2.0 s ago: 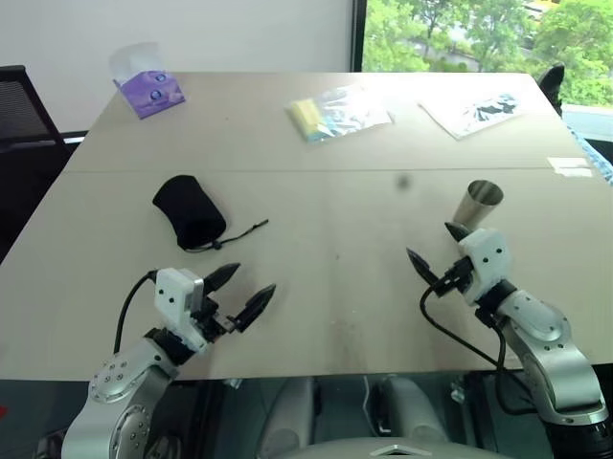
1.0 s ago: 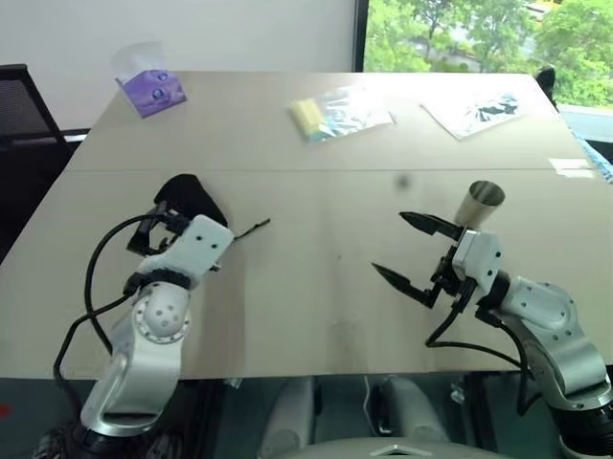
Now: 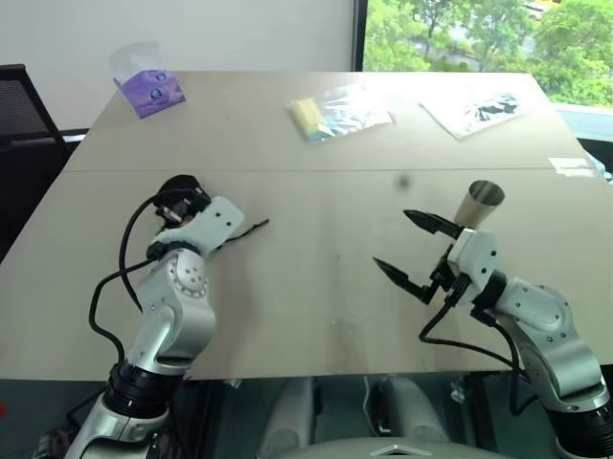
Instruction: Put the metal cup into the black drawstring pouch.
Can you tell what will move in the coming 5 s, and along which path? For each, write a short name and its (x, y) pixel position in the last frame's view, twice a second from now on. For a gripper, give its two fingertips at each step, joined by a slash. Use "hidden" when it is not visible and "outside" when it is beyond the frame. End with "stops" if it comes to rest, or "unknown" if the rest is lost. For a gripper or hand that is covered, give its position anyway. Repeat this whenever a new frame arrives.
black drawstring pouch: (190, 211) (220, 209) (254, 209) (259, 206) (257, 210) (282, 206) (313, 199) (324, 197) (316, 204) (317, 205) (316, 199)
metal cup: (477, 205) (477, 205) (477, 205) (474, 202) (466, 197) (428, 211) (399, 226) (379, 225) (366, 212) (350, 220) (333, 209)
left gripper: (174, 201)/(199, 211) (215, 201)/(232, 210) (252, 201)/(266, 210) (258, 198)/(270, 207) (255, 202)/(267, 211) (285, 197)/(295, 208) (321, 190)/(327, 204) (333, 187)/(338, 201) (324, 197)/(328, 208) (324, 197)/(328, 208) (337, 198)/(342, 207)
right gripper: (372, 256)/(402, 210) (414, 216)/(450, 175) (470, 184)/(506, 150) (476, 194)/(498, 170) (475, 192)/(478, 179) (440, 207)/(446, 194) (414, 225)/(422, 213) (394, 226)/(402, 215) (380, 216)/(388, 206) (365, 225)/(372, 214) (343, 214)/(349, 205)

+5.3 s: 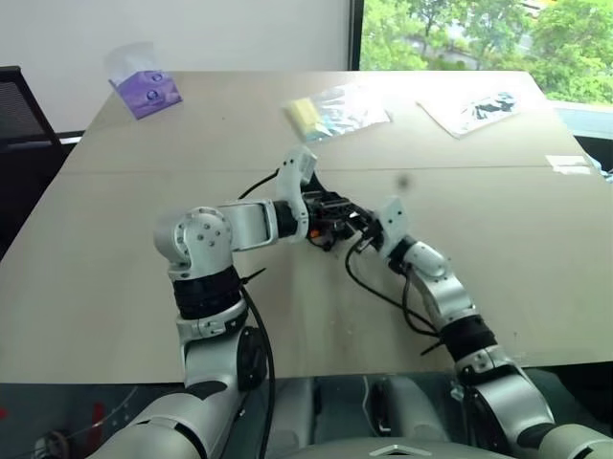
black drawstring pouch: (316, 196) (314, 168) (318, 143) (312, 152) (302, 168) (293, 184) (288, 190) (283, 184) (316, 177) (360, 169) (363, 179)
metal cup: (323, 203) hidden hidden hidden hidden hidden (297, 189) (293, 183) (325, 174) (365, 164) (367, 175)
left gripper: (345, 198)/(351, 207) (359, 182)/(364, 190) (366, 160)/(371, 168) (356, 157)/(361, 165) (341, 160)/(346, 167) (327, 164)/(330, 169) (302, 164)/(308, 169) (290, 156)/(296, 161) (292, 140)/(299, 143) (296, 122)/(305, 123) (328, 107)/(345, 112)
right gripper: (330, 208)/(336, 199) (324, 185)/(331, 177) (328, 164)/(335, 156) (322, 170)/(331, 160) (312, 182)/(325, 169) (303, 194)/(318, 179) (317, 214)/(344, 193) (320, 219)/(333, 210) (335, 147)/(341, 139) (352, 57)/(356, 46) (353, 47)/(356, 37)

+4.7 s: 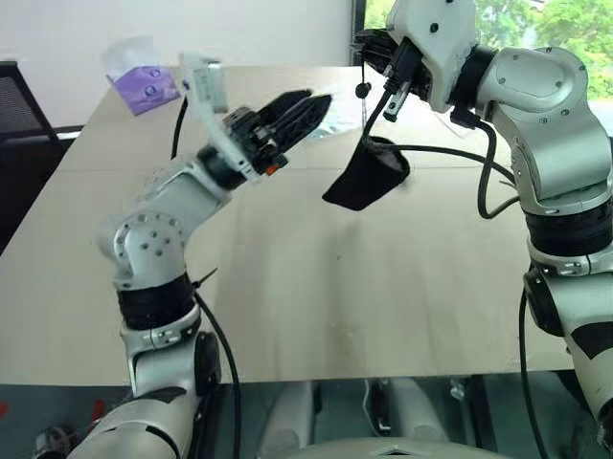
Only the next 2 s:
black drawstring pouch: (367, 174) (360, 182) (343, 201) (316, 209) (309, 205)
metal cup: (373, 169) (364, 179) hidden hidden hidden
left gripper: (312, 91)/(332, 96) (339, 118)/(353, 123) (346, 166)/(354, 173) (331, 180)/(339, 188) (270, 184)/(301, 203)
right gripper: (352, 46)/(356, 34) (353, 49)/(356, 38) (394, 11)/(396, 2) (428, 104)/(434, 96) (449, 262)/(484, 234)

